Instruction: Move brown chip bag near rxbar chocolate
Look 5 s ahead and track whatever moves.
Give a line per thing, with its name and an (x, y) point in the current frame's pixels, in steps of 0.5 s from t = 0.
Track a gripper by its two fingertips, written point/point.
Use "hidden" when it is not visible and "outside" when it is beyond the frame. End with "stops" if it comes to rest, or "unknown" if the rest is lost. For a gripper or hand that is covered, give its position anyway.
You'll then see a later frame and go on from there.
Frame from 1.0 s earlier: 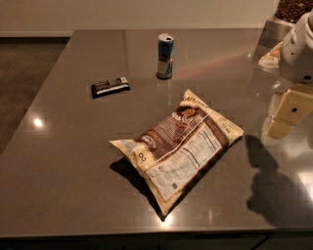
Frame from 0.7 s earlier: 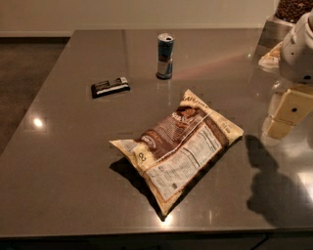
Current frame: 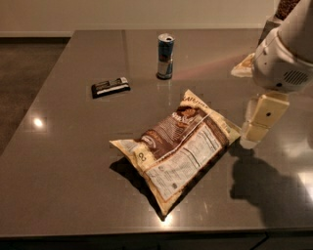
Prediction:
brown chip bag: (177, 146) (177, 146) (177, 146) (175, 146) (172, 148) (163, 137) (140, 116) (130, 110) (120, 104) (120, 107) (121, 109)
robot gripper: (246, 146)/(232, 74) (217, 155)/(200, 90) (195, 161)/(180, 101) (185, 159)/(174, 108) (175, 147)/(166, 118) (161, 132)/(158, 116) (140, 109)/(139, 97) (130, 104)/(129, 93) (120, 99)/(120, 88) (119, 104)/(118, 86) (118, 110)/(115, 85)

